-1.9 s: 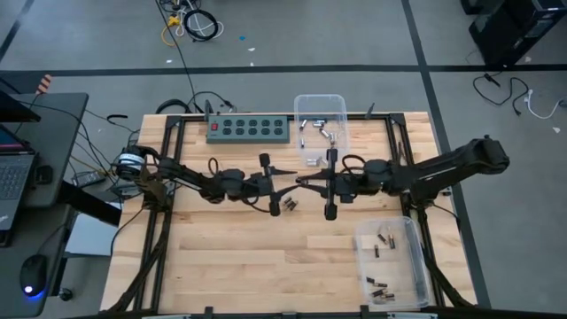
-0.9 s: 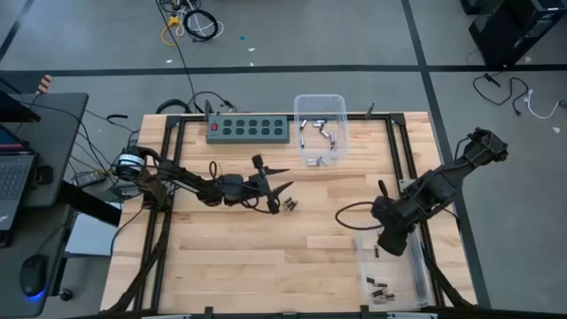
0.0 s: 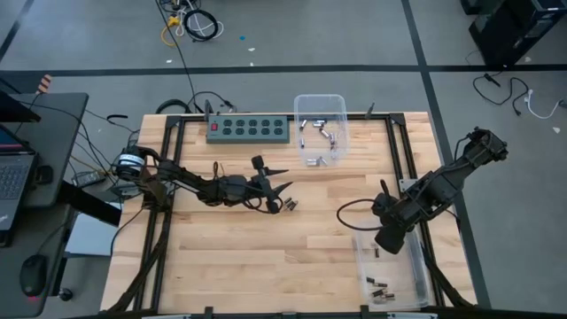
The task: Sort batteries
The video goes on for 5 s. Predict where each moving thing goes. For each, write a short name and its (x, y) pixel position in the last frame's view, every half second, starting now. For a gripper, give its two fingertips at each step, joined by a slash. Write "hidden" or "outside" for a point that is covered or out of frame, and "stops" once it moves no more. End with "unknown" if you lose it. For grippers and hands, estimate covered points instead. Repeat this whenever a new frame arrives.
robot's left gripper: (288, 170)/(292, 181) (287, 176)/(289, 187) (286, 193)/(286, 204) (284, 195)/(285, 206) (282, 193)/(283, 203) (281, 195)/(281, 200) (279, 191)/(279, 192) (281, 193)/(281, 193) (283, 196)/(284, 200) stops
robot's right gripper: (388, 239)/(391, 235) (372, 231)/(374, 227) (344, 204)/(344, 198) (327, 194)/(327, 188) (319, 197)/(319, 192) (311, 187)/(312, 181) (310, 182)/(311, 177) stops

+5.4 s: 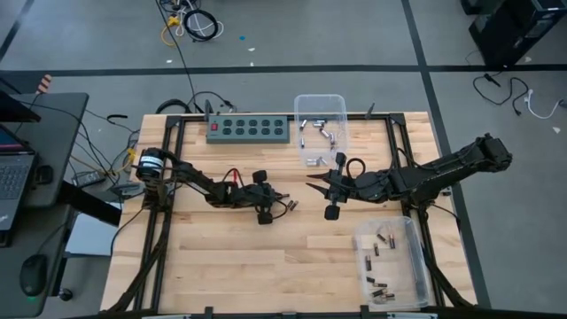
black and copper battery: (284, 196) (283, 191) (282, 186) (282, 184) (284, 185) (286, 186) (289, 189) (292, 186) (298, 183) (302, 189) (300, 192)
robot's left gripper: (280, 195)/(280, 195) (285, 185)/(285, 185) (278, 182)/(280, 190) (276, 182)/(278, 190) (276, 186)/(276, 187) (280, 187)/(280, 187) (284, 188)/(284, 188) (287, 186)/(287, 187) (292, 185)/(292, 185) (297, 189)/(297, 189) (296, 193)/(296, 193)
robot's right gripper: (307, 183)/(308, 178) (300, 191)/(301, 185) (297, 189)/(298, 184) (297, 189)/(298, 184) (297, 189)/(298, 184) (297, 190)/(298, 184) (297, 190)/(298, 184) (297, 171)/(299, 167) (305, 183)/(305, 183) (308, 196)/(308, 195) (310, 202)/(310, 202)

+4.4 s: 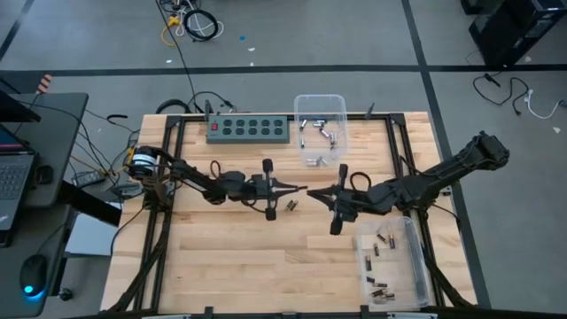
black and copper battery: (368, 262) (368, 262) (368, 262) (368, 262) (368, 262) (368, 262) (368, 262) (368, 262) (368, 269) (383, 274) (398, 276)
black and copper battery: (302, 188) (300, 192) (299, 192) (298, 192) (298, 193) (299, 193) (345, 199) hidden hidden hidden (384, 244)
black and copper battery: (377, 249) (377, 249) (377, 249) (377, 249) (377, 249) (377, 249) (377, 249) (377, 249) hidden hidden (389, 242)
robot's left gripper: (297, 187)/(297, 187) (296, 193)/(296, 193) (294, 192)/(294, 193) (294, 191)/(294, 191) (295, 194)/(295, 194) (296, 191)/(295, 195) (301, 190)/(300, 204) (301, 189)/(300, 204) (301, 189)/(300, 203) (298, 194)/(297, 207) (284, 205)/(282, 216)
robot's right gripper: (308, 193)/(308, 193) (310, 203)/(310, 203) (309, 201)/(309, 198) (298, 201)/(299, 192) (294, 196)/(295, 187) (295, 193)/(295, 191) (339, 201)/(339, 199) (388, 246)/(388, 245) (389, 245)/(390, 243) (359, 211)/(359, 211) (338, 184)/(338, 183)

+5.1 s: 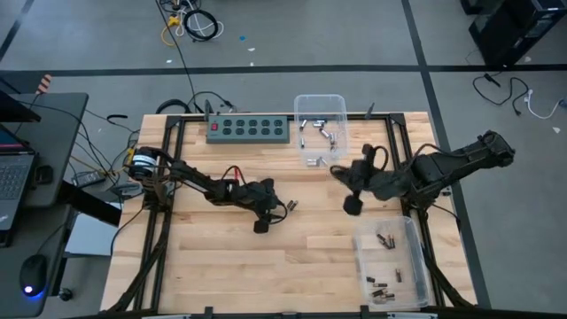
black and copper battery: (290, 205) (290, 205) (290, 205) (289, 204) (290, 203) (291, 203) (290, 194) (292, 172) (288, 174) (288, 174) (293, 174)
black and copper battery: (293, 206) (293, 206) (293, 206) (293, 206) (293, 206) (293, 206) (296, 217) (297, 227) (297, 236) (297, 243) (298, 250)
robot's left gripper: (284, 205)/(283, 217) (283, 199)/(285, 210) (284, 201)/(286, 212) (282, 196)/(285, 207) (286, 200)/(288, 211) (286, 199)/(287, 205) (284, 194)/(284, 195) (287, 171)/(288, 172) (284, 173)/(284, 174) (285, 173)/(285, 176) (285, 168)/(287, 176)
robot's right gripper: (333, 176)/(333, 175) (331, 179)/(331, 179) (330, 173)/(330, 173) (328, 178)/(328, 178) (328, 177)/(328, 177) (327, 176)/(327, 176) (323, 176)/(323, 176) (306, 182)/(306, 180) (290, 177)/(291, 169) (284, 179)/(285, 172) (287, 172)/(287, 171)

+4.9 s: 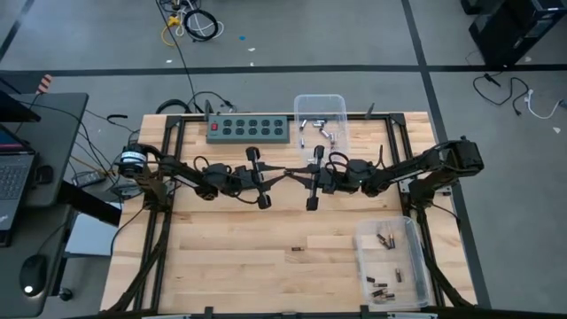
black and copper battery: (290, 174) (315, 178) hidden (372, 253) (367, 257) (367, 259) (367, 260) (367, 260) (367, 260) hidden (367, 260)
black and copper battery: (298, 249) (298, 254) (298, 259) (298, 260) (298, 258) (298, 258) (298, 258) (298, 258) (299, 258) (307, 242) (304, 237)
robot's left gripper: (285, 169)/(287, 175) (286, 166)/(289, 177) (289, 190)/(289, 202) (286, 216)/(285, 228) (287, 242)/(284, 254) (297, 254)/(295, 265) (294, 250)/(292, 261) (298, 250)/(297, 261) (297, 252)/(297, 253) (304, 243)/(304, 244) (300, 228)/(300, 229)
robot's right gripper: (286, 173)/(286, 172) (307, 174)/(307, 173) (360, 225)/(360, 224) (395, 249)/(397, 246) (390, 250)/(393, 244) (387, 255)/(389, 248) (385, 256)/(388, 249) (384, 254)/(387, 248) (379, 251)/(381, 244) (356, 234)/(358, 227) (329, 230)/(332, 222)

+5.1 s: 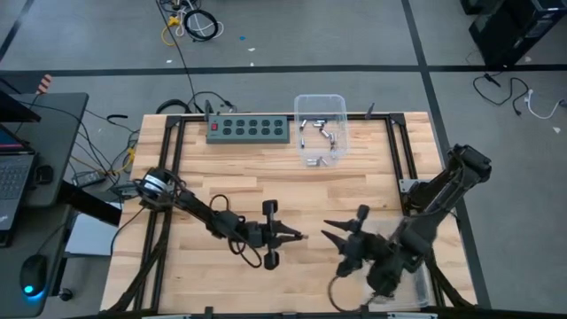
black and copper battery: (303, 237) (295, 236) (293, 237) (294, 237) (291, 236) (335, 213) hidden hidden hidden hidden (373, 250)
robot's left gripper: (300, 233)/(300, 234) (292, 233)/(292, 234) (291, 237)/(291, 238) (291, 232)/(291, 233) (293, 223)/(293, 233) (291, 202)/(293, 217) (287, 196)/(291, 210) stops
robot's right gripper: (324, 231)/(326, 223) (303, 249)/(302, 240) (292, 250)/(289, 243) (289, 244)/(287, 239) (287, 240)/(287, 238) (326, 215)/(326, 213) (388, 246)/(388, 244) (398, 252)/(399, 250) (393, 248)/(394, 245) (391, 246)/(393, 242) (405, 251)/(408, 246)

